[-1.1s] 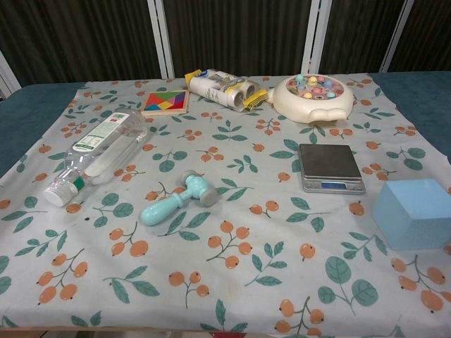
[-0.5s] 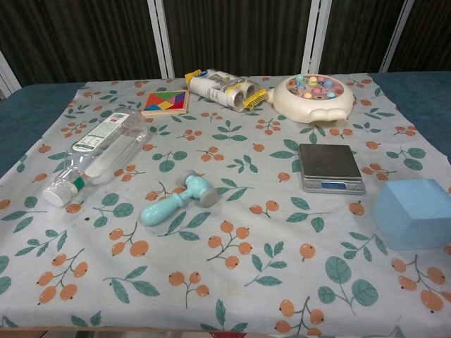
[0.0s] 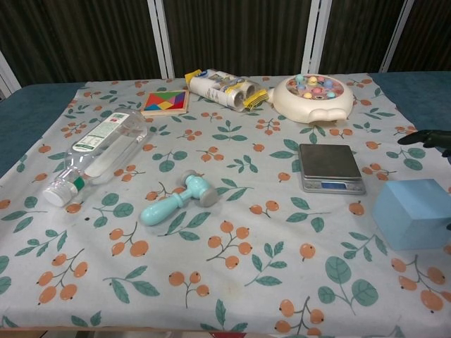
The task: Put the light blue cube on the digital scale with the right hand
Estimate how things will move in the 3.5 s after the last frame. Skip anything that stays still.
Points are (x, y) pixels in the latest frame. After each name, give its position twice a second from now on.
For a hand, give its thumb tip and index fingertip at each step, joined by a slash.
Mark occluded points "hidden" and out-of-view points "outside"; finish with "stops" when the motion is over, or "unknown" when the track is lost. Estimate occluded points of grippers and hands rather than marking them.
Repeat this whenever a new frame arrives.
light blue cube: (416, 213) (415, 202) (399, 163) (364, 128) (340, 132) (328, 139) stops
right robot hand: (447, 227)/(398, 142) (417, 222)/(383, 157) (392, 179)/(381, 132) (356, 141)/(352, 100) (345, 141)/(336, 90) (355, 144)/(337, 75) outside outside

